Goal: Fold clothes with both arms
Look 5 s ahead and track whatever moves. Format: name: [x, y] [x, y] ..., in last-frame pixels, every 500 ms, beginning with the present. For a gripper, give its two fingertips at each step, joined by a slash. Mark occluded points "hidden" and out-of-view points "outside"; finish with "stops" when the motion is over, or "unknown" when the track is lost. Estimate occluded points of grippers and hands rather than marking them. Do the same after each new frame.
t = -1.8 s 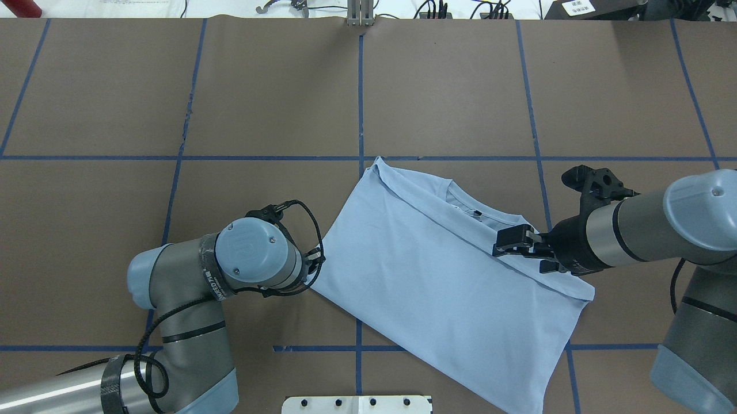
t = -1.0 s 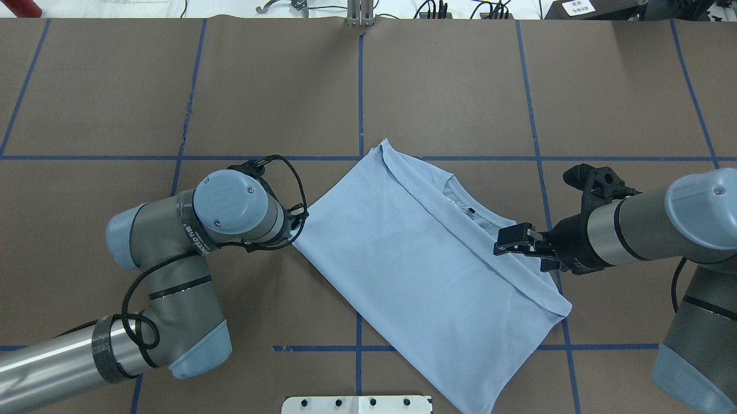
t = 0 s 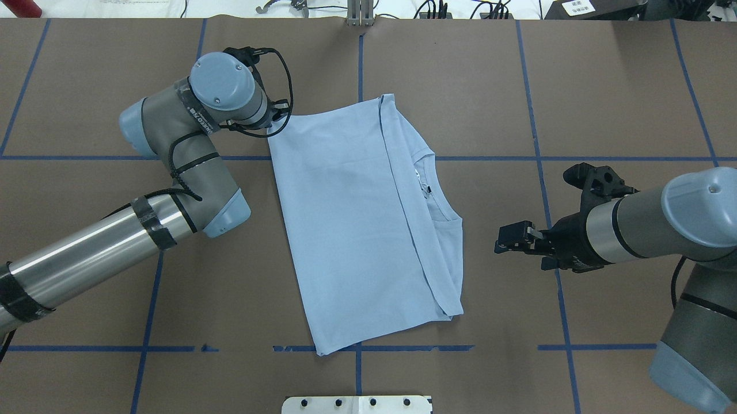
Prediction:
light blue T-shirt: [365, 221] [365, 212] [365, 205] stops
robot's left gripper: [269, 121]/[270, 121] [295, 98]/[295, 98] [288, 88]/[298, 86] [259, 93]/[295, 88] [228, 106]/[269, 107] [222, 121]/[264, 122] [223, 127]/[265, 127] [224, 129]/[266, 130] [226, 132]/[268, 133] stops
robot's right gripper: [497, 248]/[540, 264] [498, 247]/[541, 262] [493, 238]/[535, 253] [461, 232]/[505, 244] [409, 248]/[455, 248] [396, 261]/[440, 250] [393, 285]/[436, 269] [391, 298]/[433, 280] [397, 308]/[428, 293] [407, 310]/[423, 300] [409, 311]/[420, 304]

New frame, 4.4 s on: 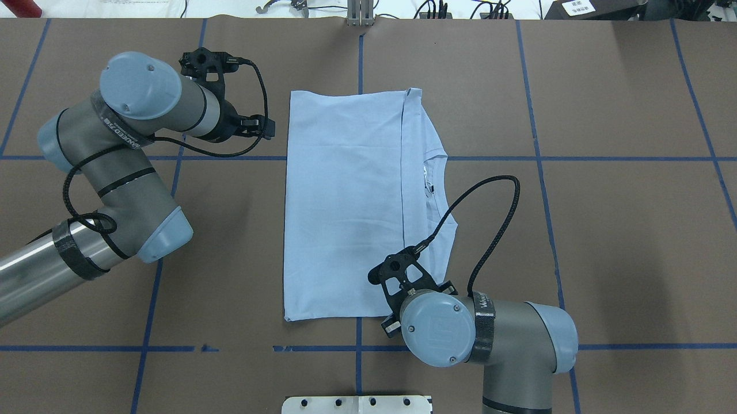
light blue T-shirt: [365, 205] [365, 205] [365, 205] [366, 205] [366, 205] [378, 212] [391, 221] stops
robot's right gripper: [406, 310]/[423, 299] [409, 311]/[420, 303] [414, 304]/[416, 302] [417, 290]/[417, 290] [455, 290]/[455, 289] [497, 308]/[499, 308] [471, 286]/[501, 284] [431, 231]/[477, 228] [426, 171]/[467, 164] [420, 158]/[458, 149] [430, 157]/[467, 146]

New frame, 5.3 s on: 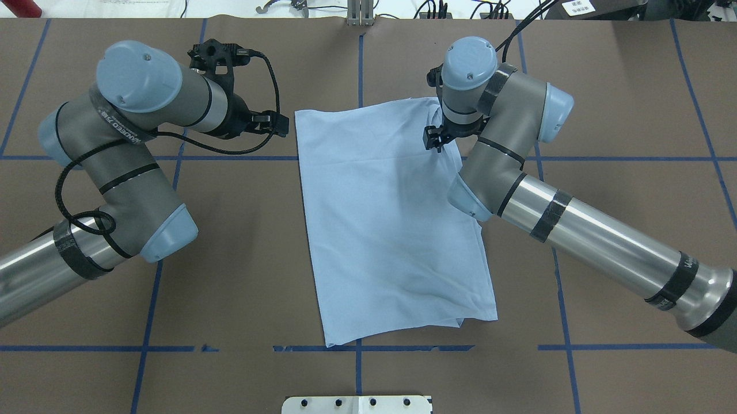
robot's left gripper: [242, 130]/[283, 131] [245, 128]/[287, 129] [246, 134]/[288, 132] [265, 195]/[305, 175] [302, 297]/[339, 271] [311, 340]/[350, 314] [319, 347]/[355, 323] [322, 343]/[354, 322] [323, 342]/[353, 322] [329, 339]/[351, 325] [336, 335]/[346, 329]
robot's right gripper: [440, 149]/[478, 138] [459, 141]/[496, 129] [448, 130]/[486, 120] [448, 144]/[489, 136] [452, 168]/[494, 163] [449, 173]/[491, 169] stops

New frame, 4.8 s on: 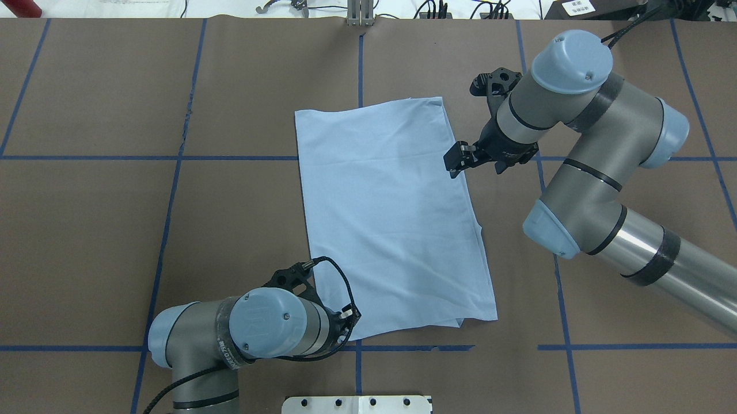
robot's left gripper: [335, 336]/[346, 328] [340, 332]/[342, 331] [339, 331]/[341, 330] [341, 332]/[343, 331] [344, 333]/[345, 332] [345, 333]/[347, 332] [347, 333]/[348, 332] [347, 333]/[349, 333] [347, 334]/[349, 333] [345, 333]/[346, 332] [327, 339]/[329, 338]
robot's right gripper: [452, 175]/[494, 170] [455, 177]/[497, 173] [441, 200]/[485, 206] [439, 255]/[482, 269] [445, 287]/[489, 300] [451, 295]/[495, 308] [452, 300]/[495, 312] [460, 304]/[481, 310] [469, 307]/[472, 308] [464, 305]/[467, 306] [456, 314]/[459, 315]

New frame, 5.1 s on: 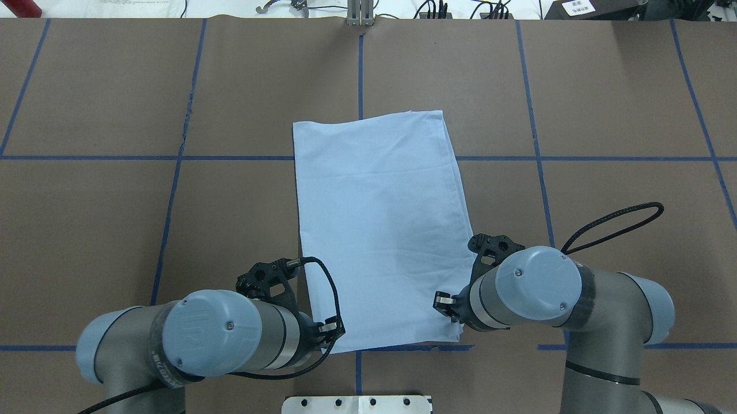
light blue T-shirt: [383, 235] [380, 262] [379, 263] [380, 225] [382, 208] [385, 192] stops
robot's left gripper: [324, 340]/[326, 340] [308, 364]/[310, 363] [312, 362]/[314, 361] [313, 267]/[315, 267] [321, 185]/[323, 185] [301, 123]/[313, 119] [263, 111]/[300, 99] [205, 101]/[245, 92] [198, 96]/[240, 87] [202, 94]/[245, 84] [209, 91]/[252, 81]
robot's right gripper: [455, 318]/[458, 319] [449, 349]/[452, 350] [444, 340]/[448, 341] [438, 255]/[441, 256] [429, 182]/[431, 183] [432, 128]/[445, 133] [414, 103]/[451, 118] [401, 148]/[442, 158] [420, 163]/[461, 161] [438, 159]/[478, 151] [455, 135]/[494, 126]

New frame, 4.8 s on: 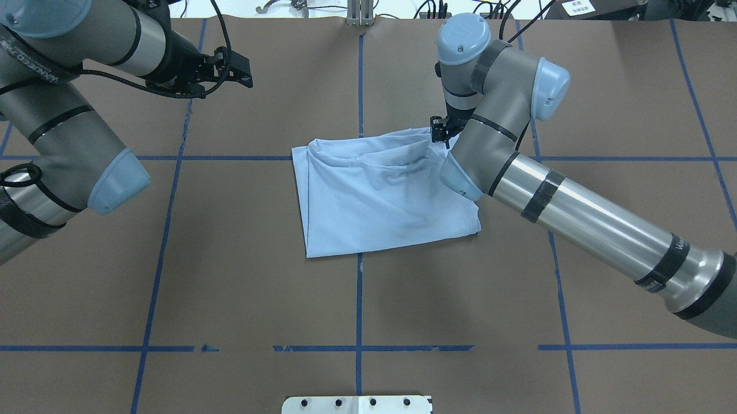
robot's left gripper: [206, 92]/[250, 82] [207, 91]/[250, 81] [161, 72]/[207, 71] [42, 44]/[90, 57] outside outside outside outside outside stops
robot's right gripper: [449, 146]/[489, 138] [465, 114]/[505, 105] [535, 66]/[578, 60] [689, 65]/[731, 60] outside outside outside outside outside outside outside

